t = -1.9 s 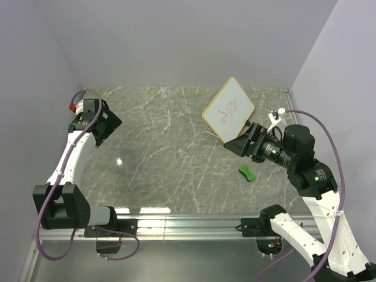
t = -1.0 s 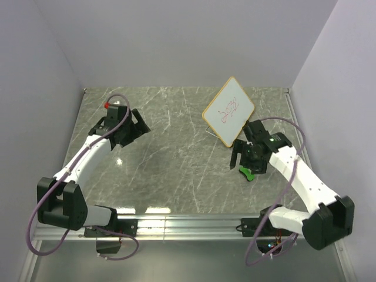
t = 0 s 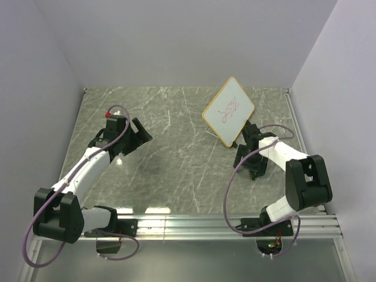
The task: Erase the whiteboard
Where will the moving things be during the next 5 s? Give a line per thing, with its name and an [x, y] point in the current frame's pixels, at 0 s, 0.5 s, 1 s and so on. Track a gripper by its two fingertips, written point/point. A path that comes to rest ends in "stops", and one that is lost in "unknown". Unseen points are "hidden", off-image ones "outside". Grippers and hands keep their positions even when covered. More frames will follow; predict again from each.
yellow-framed whiteboard: [229, 112] [229, 112] [229, 112] [229, 112] [229, 112] [229, 112] [230, 111] [232, 115] [226, 119] [223, 120] [222, 120]
green eraser: [249, 172] [248, 160] [249, 159] [250, 158] [249, 158] [251, 158] [253, 155] [256, 153] [249, 144] [237, 123] [219, 112]
robot's left gripper: [136, 147]/[151, 137] [137, 148]/[151, 138] [140, 149]/[154, 139] [144, 135]/[159, 126] [149, 129]/[164, 122] [166, 118]/[179, 111] [210, 114]/[221, 110] [212, 120]/[218, 119] [202, 122]/[209, 122] [201, 123]/[208, 123] [201, 125]/[208, 125]
robot's right gripper: [238, 170]/[255, 176] [236, 157]/[250, 165] [245, 143]/[259, 152] [244, 154]/[256, 163] [245, 156]/[251, 162] [249, 158]/[253, 161] [251, 153]/[255, 156] [255, 154]/[259, 157] [248, 151]/[251, 154] [237, 111]/[239, 114] [210, 110]/[213, 113]

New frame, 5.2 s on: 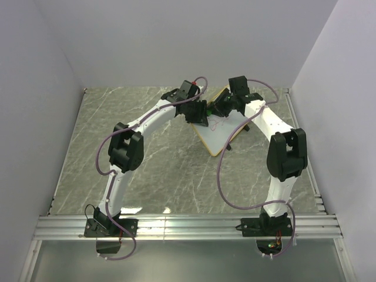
green eraser: [212, 110] [214, 119] [220, 131] [217, 131] [211, 131] [217, 126] [226, 118] [218, 112] [215, 111] [221, 118] [223, 102]
robot's right gripper: [207, 109]/[210, 112] [211, 117]/[214, 120] [216, 131]/[219, 134] [214, 131]/[217, 133] [205, 130]/[208, 132] [214, 124]/[217, 127] [227, 118]/[229, 122] [210, 109]/[212, 112] [215, 114]/[217, 118] [219, 123]/[221, 127] [218, 98]/[219, 102]

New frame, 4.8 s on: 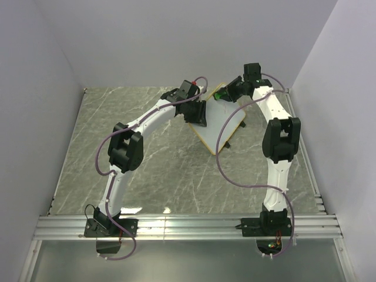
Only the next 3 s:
green eraser: [220, 95] [230, 117] [232, 111] [234, 104] [253, 114] [254, 141] [254, 164]
robot's left gripper: [199, 125]/[206, 126] [199, 125]/[206, 126] [200, 125]/[207, 126] [200, 125]/[207, 125] [192, 127]/[209, 130] [182, 117]/[201, 118] [159, 103]/[180, 101]
robot's right gripper: [217, 94]/[218, 97] [228, 120]/[230, 124] [228, 108]/[230, 111] [229, 103]/[230, 107] [252, 115]/[255, 118] [246, 155]/[257, 167] [244, 133]/[258, 146]

